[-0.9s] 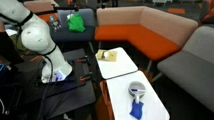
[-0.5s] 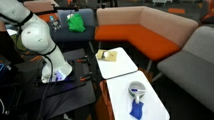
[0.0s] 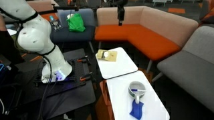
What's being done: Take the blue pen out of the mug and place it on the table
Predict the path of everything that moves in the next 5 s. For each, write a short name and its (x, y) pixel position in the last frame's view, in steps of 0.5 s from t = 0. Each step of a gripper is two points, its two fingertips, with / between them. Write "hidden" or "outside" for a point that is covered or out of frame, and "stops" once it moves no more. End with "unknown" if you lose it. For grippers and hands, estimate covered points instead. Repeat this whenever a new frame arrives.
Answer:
blue and white pen: (138, 90) (138, 90) (138, 90) (138, 90) (138, 90) (138, 90) (138, 90) (139, 92) (136, 83) (129, 70) (121, 71)
gripper: (121, 26)/(120, 20) (128, 55)/(132, 47) (120, 64)/(126, 58) (124, 70)/(132, 64) (130, 85)/(139, 80) (133, 89)/(141, 86) (137, 93)/(142, 91) (139, 96)/(141, 95) (137, 87)/(139, 86) (128, 73)/(129, 72) (119, 71)/(121, 71)

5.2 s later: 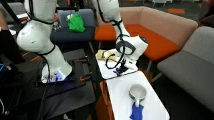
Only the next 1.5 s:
blue and white pen: (119, 74) (118, 78) (117, 80) (118, 81)
gripper: (118, 75)/(119, 75) (116, 79)/(117, 79) (117, 78)/(120, 77) (123, 79)/(129, 75)

